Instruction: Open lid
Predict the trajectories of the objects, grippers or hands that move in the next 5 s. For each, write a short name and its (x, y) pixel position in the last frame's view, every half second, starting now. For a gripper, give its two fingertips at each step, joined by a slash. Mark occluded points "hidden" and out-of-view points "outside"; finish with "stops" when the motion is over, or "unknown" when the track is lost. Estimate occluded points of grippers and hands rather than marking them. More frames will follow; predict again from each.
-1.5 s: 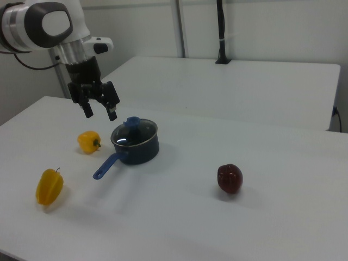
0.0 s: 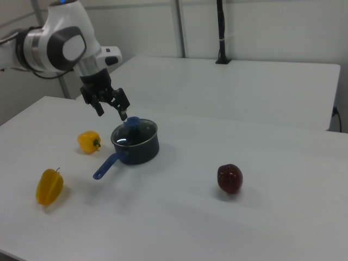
glass lid with blue knob: (134, 132) (134, 132) (134, 132) (134, 132) (134, 132) (135, 131) (140, 130) (147, 134) (156, 154) (166, 173) (169, 178)
black robot gripper: (101, 115)/(124, 119) (111, 118)/(134, 123) (120, 121)/(142, 125) (122, 122)/(141, 126) (123, 122)/(138, 125) (126, 121)/(138, 124) (132, 119)/(144, 122) (139, 122)/(152, 126) (149, 142)/(161, 147) (159, 163)/(171, 167) (154, 146)/(170, 153)

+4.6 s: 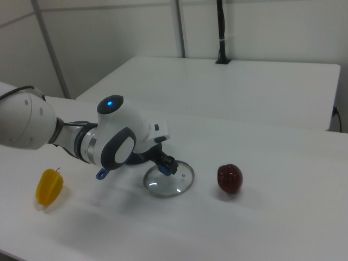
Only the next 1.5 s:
black robot gripper: (162, 169)/(173, 173) (151, 138)/(168, 145) (127, 115)/(149, 122) (103, 108)/(126, 114)

